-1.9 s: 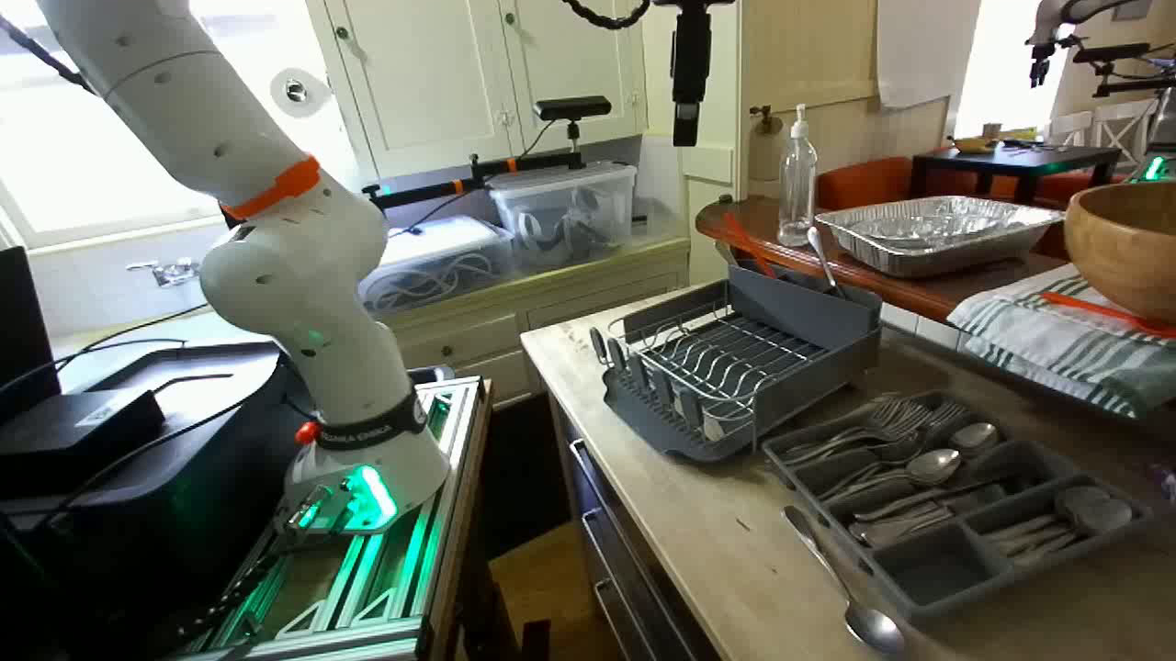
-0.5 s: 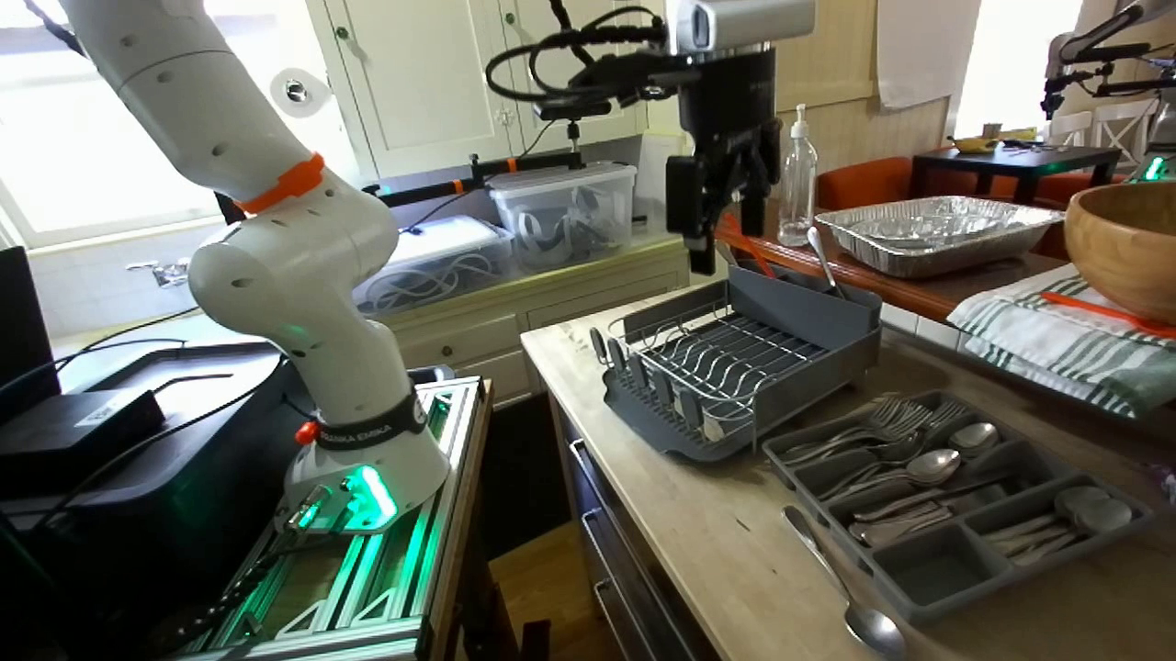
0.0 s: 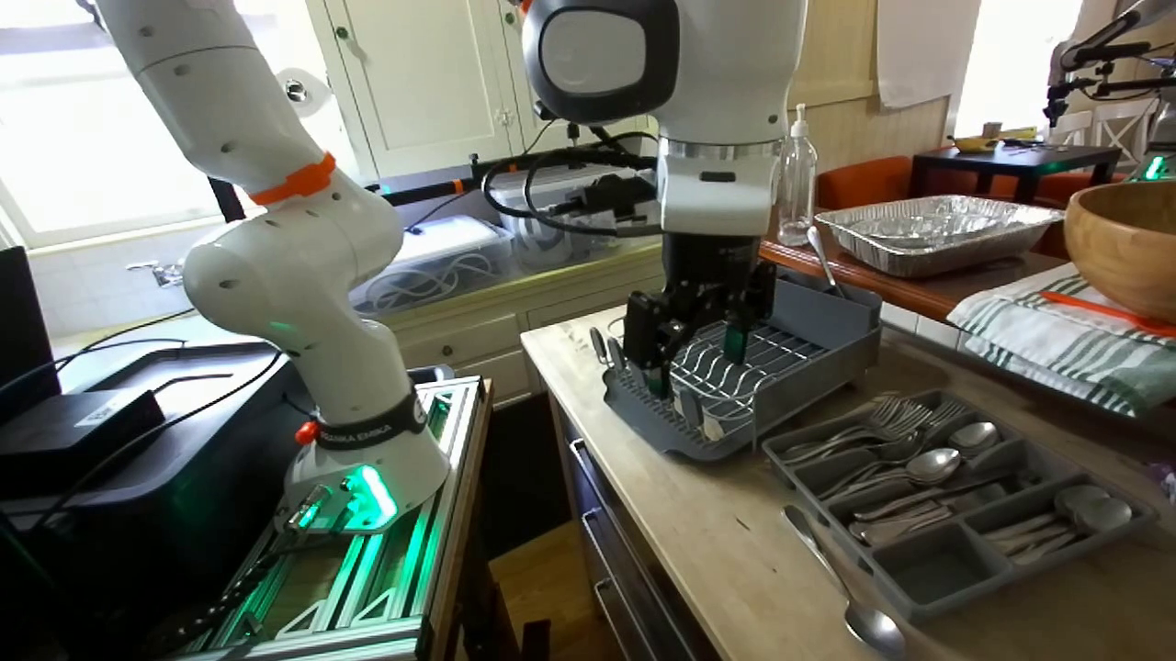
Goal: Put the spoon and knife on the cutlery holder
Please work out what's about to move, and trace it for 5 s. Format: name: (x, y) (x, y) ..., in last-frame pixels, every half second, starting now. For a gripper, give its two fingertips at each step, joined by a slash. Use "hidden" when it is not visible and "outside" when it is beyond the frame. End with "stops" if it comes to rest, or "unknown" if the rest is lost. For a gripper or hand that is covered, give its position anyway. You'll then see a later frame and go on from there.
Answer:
gripper: (661, 396)/(729, 365) (702, 409)/(773, 369) (704, 492)/(782, 446) (701, 521)/(780, 478) (704, 542)/(785, 504) (731, 565)/(808, 530) (740, 592)/(817, 560) (760, 583)/(835, 548) (762, 585)/(836, 552) (763, 606)/(838, 576) (779, 608)/(855, 579)

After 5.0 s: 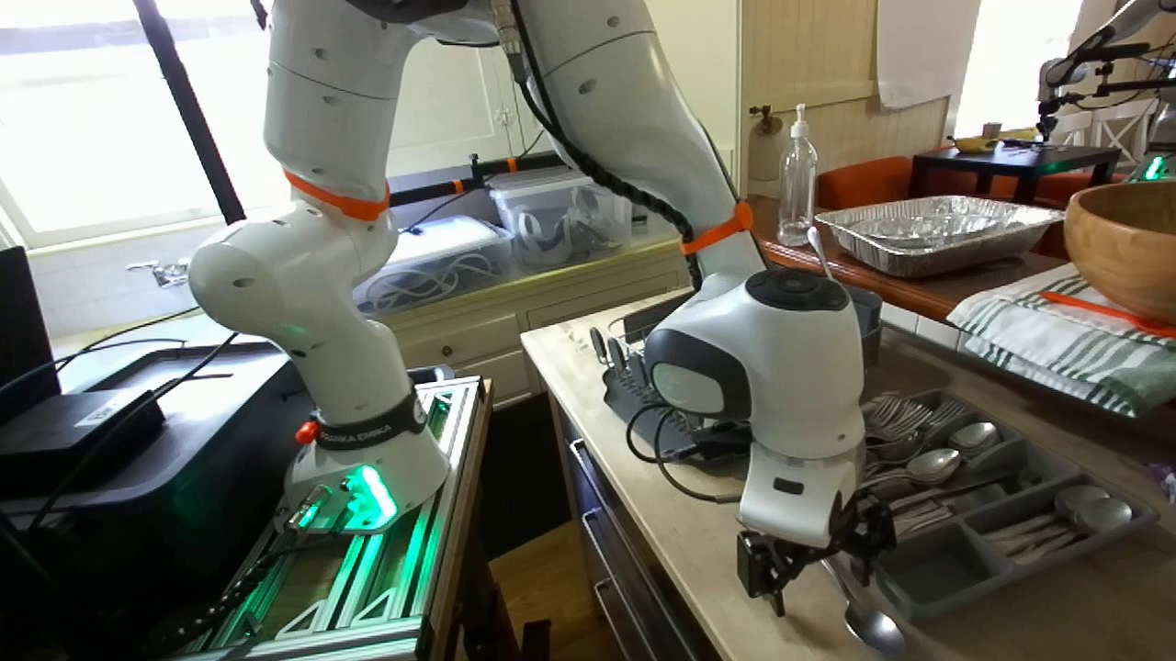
silver spoon: (840, 582) (840, 582) (836, 588) (836, 589) (836, 590) (836, 591) (833, 591) (823, 593) (814, 594) (825, 546) (832, 467)
gripper: (779, 608)/(855, 579) (763, 589)/(837, 569) (747, 591)/(823, 578) (743, 604)/(822, 592) (768, 598)/(847, 578) (758, 594)/(835, 575) (760, 617)/(839, 601) (788, 624)/(835, 616) (813, 624)/(821, 623) (821, 575)/(828, 571) (845, 473)/(848, 467)

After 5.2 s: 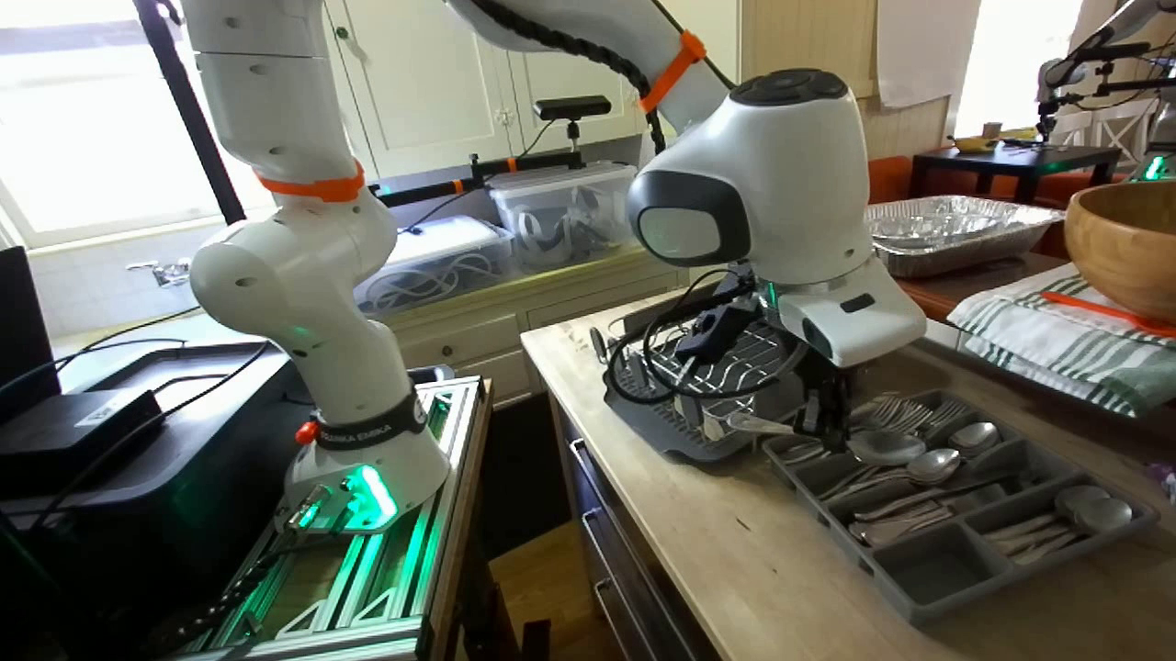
silver spoon: (825, 437) (824, 433) (816, 402) (843, 453) (885, 461) (895, 461) (893, 456) (881, 455) (886, 474) stops
gripper: (835, 450)/(837, 444) (834, 446)/(836, 440) (825, 407)/(823, 401) (847, 461)/(843, 455) (890, 467)/(884, 462) (903, 458)/(897, 454) (911, 452)/(906, 448) (892, 456)/(887, 452) (893, 470)/(884, 462) (938, 443)/(895, 410) (888, 338)/(836, 297)

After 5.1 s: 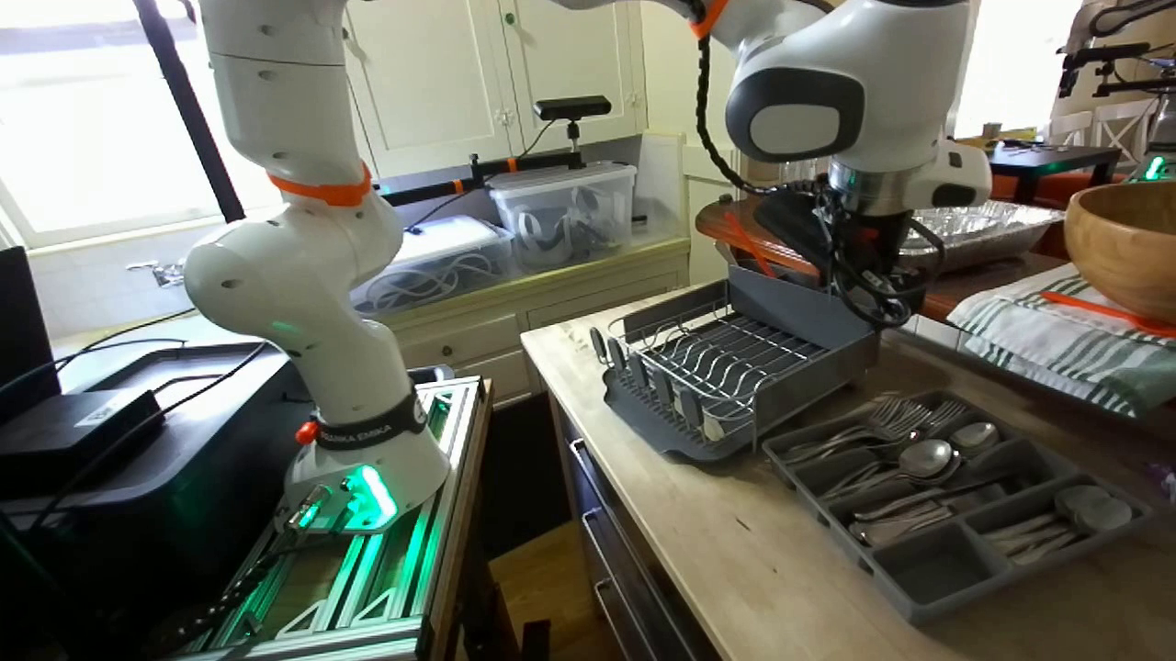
silver table knife: (836, 292) (836, 292) (836, 292) (836, 292) (836, 292) (836, 292) (837, 292) (838, 292) (839, 292) (836, 272) (824, 237)
gripper: (879, 328)/(827, 289) (866, 317)/(813, 279) (897, 277)/(830, 253) (838, 255)/(779, 241) (813, 245)/(757, 238) (817, 252)/(761, 248) (841, 267)/(786, 271) (849, 271)/(801, 276) (842, 273)/(820, 276) (833, 269)/(828, 270) (830, 222)/(825, 223)

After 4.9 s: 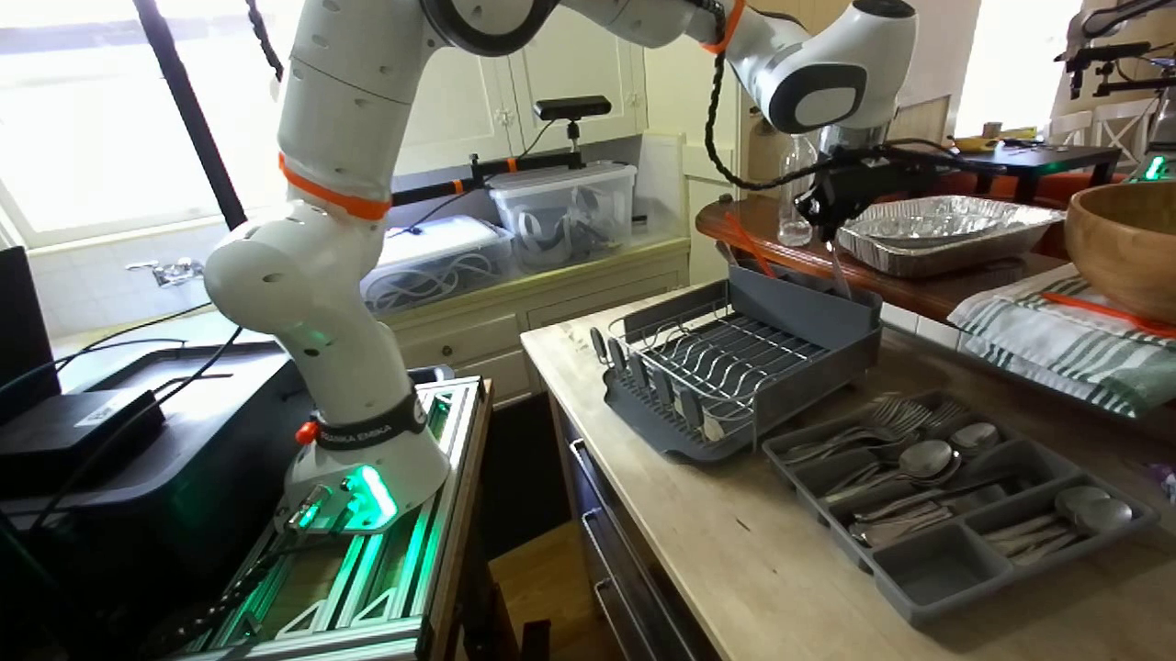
silver table knife: (831, 248) (803, 212) (755, 220) (732, 256) (728, 272) (737, 280) (750, 289) (765, 306) (770, 301) (779, 289) (763, 292)
gripper: (829, 238)/(824, 239) (797, 195)/(792, 197) (740, 206)/(737, 207) (704, 240)/(701, 241) (704, 249)/(702, 250) (720, 266)/(718, 267) (730, 279)/(729, 280) (739, 292)/(739, 293) (744, 288)/(744, 290) (757, 285)/(757, 287) (734, 293)/(735, 294)

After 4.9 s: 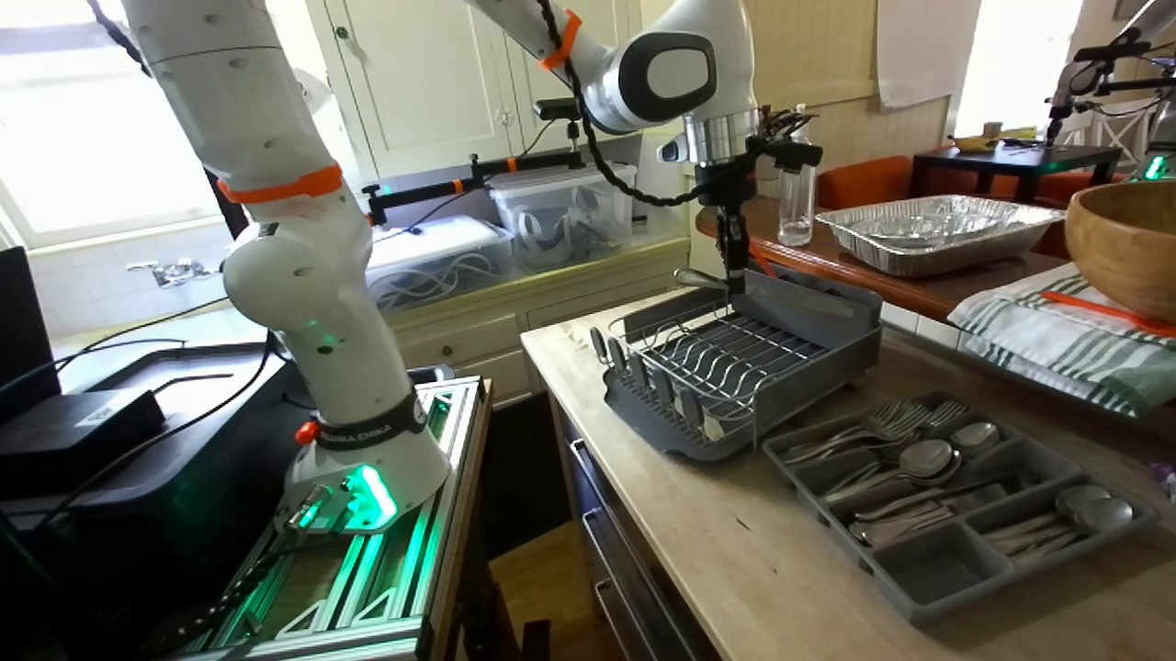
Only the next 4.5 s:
silver table knife: (764, 292) (762, 295) (782, 306) (760, 339) (738, 373) (731, 394) (752, 404) (790, 427) (837, 431) (837, 432)
gripper: (737, 291)/(738, 293) (732, 292)/(733, 294) (758, 301)/(758, 303) (730, 337)/(731, 340) (691, 372)/(692, 374) (701, 395)/(702, 399) (704, 412)/(706, 416) (746, 440)/(749, 445) (804, 428)/(808, 432) (817, 432)/(821, 436)

